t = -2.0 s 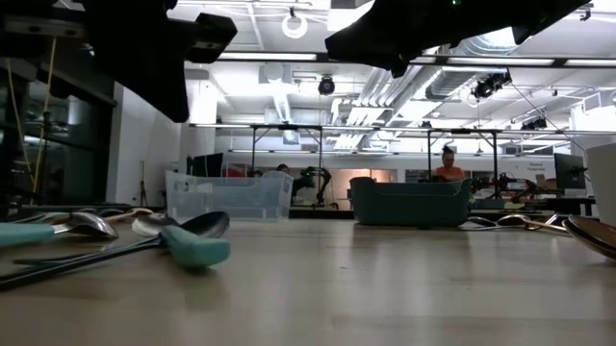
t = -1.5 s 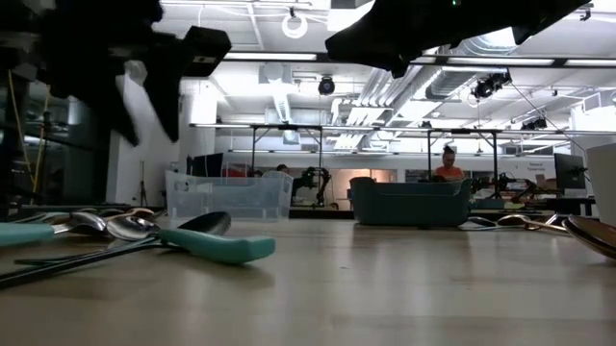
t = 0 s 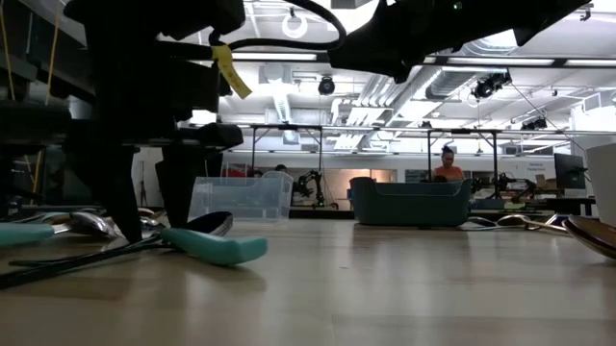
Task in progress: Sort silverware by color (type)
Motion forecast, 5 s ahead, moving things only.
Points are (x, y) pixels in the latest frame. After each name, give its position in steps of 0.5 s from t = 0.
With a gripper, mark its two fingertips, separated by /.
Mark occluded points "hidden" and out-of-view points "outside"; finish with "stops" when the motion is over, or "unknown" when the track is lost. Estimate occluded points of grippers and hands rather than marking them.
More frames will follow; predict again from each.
spoon with thick teal handle: (190, 241) (191, 238) (180, 146) (236, 40) (234, 45) (248, 62) (265, 69) (277, 70) (297, 77) (341, 89) (381, 134)
robot's left gripper: (173, 240)/(133, 249) (153, 246)/(145, 247) (168, 175)/(167, 175) (240, 55)/(240, 55) (239, 66)/(239, 66) (249, 99)/(249, 99) (260, 100)/(260, 100) (281, 104)/(281, 104) (281, 103)/(281, 102) (262, 95)/(262, 88) (217, 16)/(213, 5)
robot's right gripper: (328, 55)/(331, 63) (328, 56)/(331, 63) (328, 55)/(331, 63) (328, 53)/(330, 61) (320, 49)/(323, 57) (273, 47)/(281, 57) (253, 48)/(270, 62) (254, 58)/(264, 67) (265, 65)/(267, 66) (313, 88)/(314, 88) (367, 132)/(368, 132)

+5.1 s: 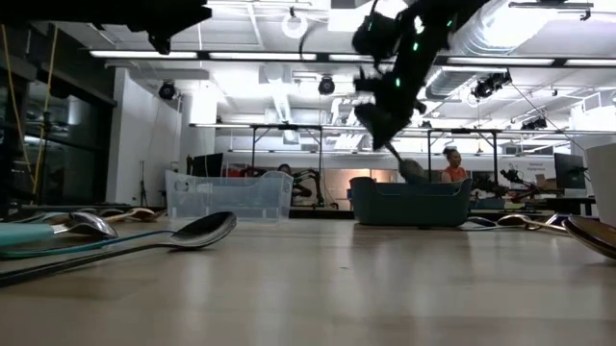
spoon with thick teal handle: (389, 144) (397, 178) hidden hidden hidden hidden hidden hidden hidden hidden hidden
robot's left gripper: (210, 13)/(207, 2) (202, 9)/outside (202, 13)/(197, 1) (202, 14)/(197, 3) (202, 18)/(198, 7) (208, 31)/(205, 21) (183, 90)/(188, 87) (91, 175)/(103, 176) (97, 177)/(110, 176) (116, 168)/(127, 168) (90, 190)/(99, 191)
robot's right gripper: (377, 152)/(379, 152) (393, 190)/(394, 189) (393, 192)/(396, 190) (394, 137)/(399, 136) (317, 56)/(321, 64) (315, 19)/(318, 28) (315, 20)/(318, 29) (315, 23)/(318, 33) (315, 24)/(318, 33) (316, 29)/(320, 37) (316, 33)/(320, 41)

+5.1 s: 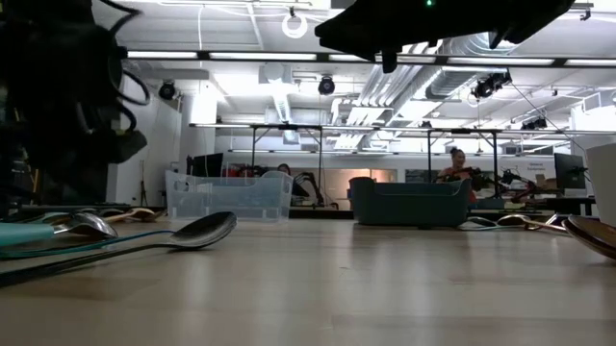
spoon with thick teal handle: (56, 218) (56, 218) (56, 218) (56, 218) (62, 218) (85, 220) (102, 222) (108, 223) (108, 223) (109, 223) (116, 218)
robot's left gripper: (88, 193)/(97, 194) (79, 175)/(83, 178) (78, 180)/(78, 180) (59, 198)/(59, 198) (77, 212)/(77, 212) (86, 218)/(86, 218) (132, 181)/(132, 181) (124, 175)/(121, 176) (136, 205)/(105, 212) (133, 220)/(99, 227) (128, 221)/(118, 223)
robot's right gripper: (316, 33)/(320, 41) (316, 34)/(320, 42) (316, 33)/(320, 42) (316, 35)/(320, 43) (316, 36)/(320, 44) (316, 38)/(320, 46) (316, 40)/(321, 48) (317, 43)/(321, 51) (317, 47)/(321, 55) stops

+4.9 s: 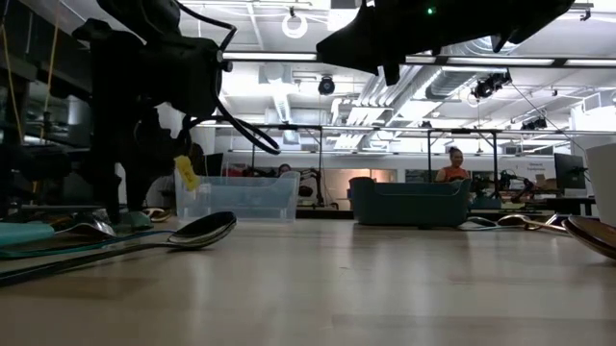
spoon with thick teal handle: (115, 224) (119, 194) (161, 118) (223, 58) (248, 53) (251, 62) (250, 60) (252, 65) (259, 63) (264, 62) (268, 62)
robot's left gripper: (128, 221)/(118, 223) (132, 201)/(122, 203) (165, 110)/(159, 111) outside (229, 10)/(228, 7) (239, 24)/(239, 20) (239, 18)/(237, 14) (242, 29)/(241, 25) (252, 25)/(251, 21) (252, 24)/(251, 19) (246, 41)/(244, 32)
robot's right gripper: (318, 50)/(322, 58) (318, 50)/(322, 58) (318, 50)/(322, 58) (317, 49)/(321, 57) (311, 29)/(312, 39) (280, 37)/(287, 56) (242, 62)/(255, 74) (239, 51)/(248, 63) (240, 52)/(245, 60) (241, 54)/(243, 57) (244, 63)/(246, 66)

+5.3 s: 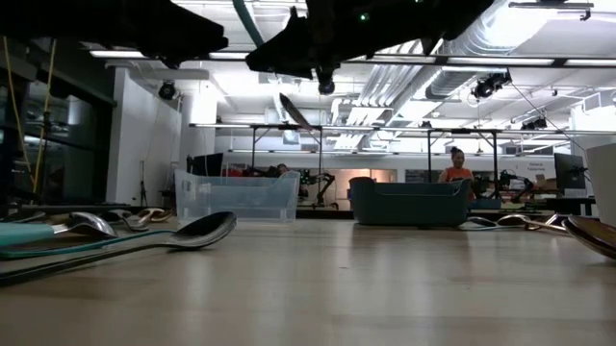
spoon with thick teal handle: (269, 62) (312, 60) (354, 57) (373, 60) (385, 95) (402, 150) (416, 194) hidden hidden hidden hidden
robot's left gripper: (227, 42)/(223, 32) (210, 52)/(206, 43) (209, 55)/(206, 48) (209, 57)/(207, 50) (209, 51)/(207, 43) (209, 51)/(207, 43) (209, 51)/(207, 43) (209, 51)/(207, 44) (209, 49)/(207, 41) (205, 29)/(196, 16) (205, 29)/(196, 15)
robot's right gripper: (251, 63)/(253, 66) (312, 59)/(314, 61) (351, 50)/(352, 52) (351, 54)/(353, 56) (373, 117)/(376, 117) (399, 184)/(400, 182) (405, 204)/(406, 201) (399, 181)/(402, 176) (319, 62)/(321, 73) (291, 11)/(295, 21) (292, 27)/(298, 35)

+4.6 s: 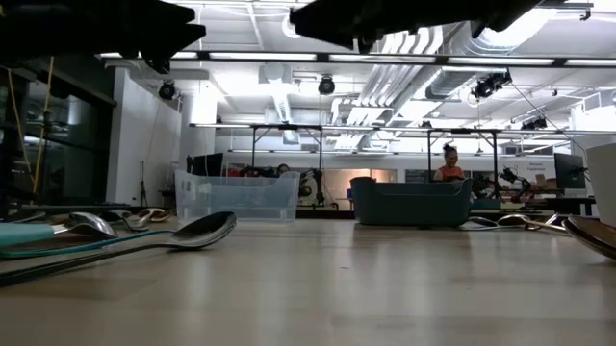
spoon with thick teal handle: (50, 231) (50, 231) (50, 231) (50, 231) (51, 231) (58, 230) (59, 231) stops
robot's left gripper: (205, 29)/(196, 15) (205, 29)/(196, 15) outside (93, 116)/(22, 110) (89, 215)/(21, 226) (123, 180)/(64, 191) (88, 214)/(30, 225) (101, 213)/(43, 225) (121, 207)/(67, 221) (115, 215)/(59, 228) (104, 234)/(51, 247)
robot's right gripper: (291, 21)/(297, 30) (292, 27)/(298, 35) (293, 35)/(299, 42) (294, 39)/(300, 47) stops

